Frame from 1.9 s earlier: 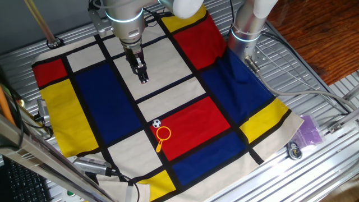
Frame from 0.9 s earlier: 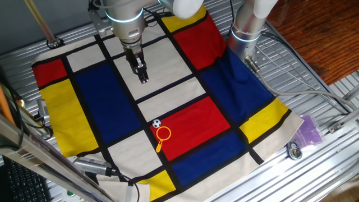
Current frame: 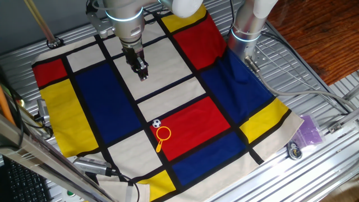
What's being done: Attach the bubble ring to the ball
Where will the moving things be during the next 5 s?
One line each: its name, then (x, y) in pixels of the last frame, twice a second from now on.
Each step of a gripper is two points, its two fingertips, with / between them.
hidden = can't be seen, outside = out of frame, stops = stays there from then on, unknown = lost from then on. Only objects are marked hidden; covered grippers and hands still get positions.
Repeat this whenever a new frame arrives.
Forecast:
gripper: (143, 79)/(134, 69) (140, 75)/(138, 74) (140, 78)/(140, 78) (137, 86)/(137, 86) (137, 86)/(137, 86) (138, 86)/(138, 86) (138, 86)/(138, 86) (138, 86)/(138, 86) (138, 86)/(138, 86) (138, 86)/(138, 86) (140, 90)/(140, 90)

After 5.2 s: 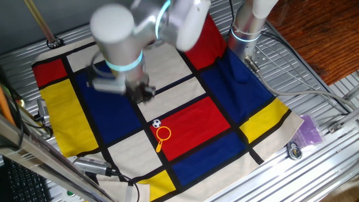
yellow bubble ring: (163, 138) (163, 138) (163, 138) (163, 138) (163, 138) (163, 138) (162, 138) (162, 138) (161, 136) (159, 133) (156, 130)
gripper: (143, 104)/(143, 104) (156, 127)/(147, 125) (161, 138)/(151, 136) (163, 140)/(153, 138) (164, 143)/(155, 141) (165, 144)/(156, 141) (164, 144)/(158, 143) (162, 144)/(159, 143) (160, 140)/(157, 140) (159, 139)/(156, 138) (155, 134)/(153, 134)

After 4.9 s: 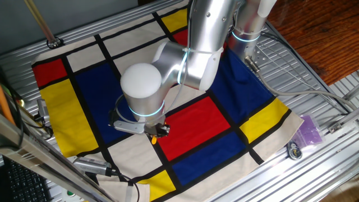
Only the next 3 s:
gripper: (157, 136)/(155, 135) (153, 135)/(151, 134) (154, 133)/(151, 133) (154, 135)/(151, 134) (154, 135)/(151, 134) (153, 131)/(150, 131) (154, 128)/(154, 128)

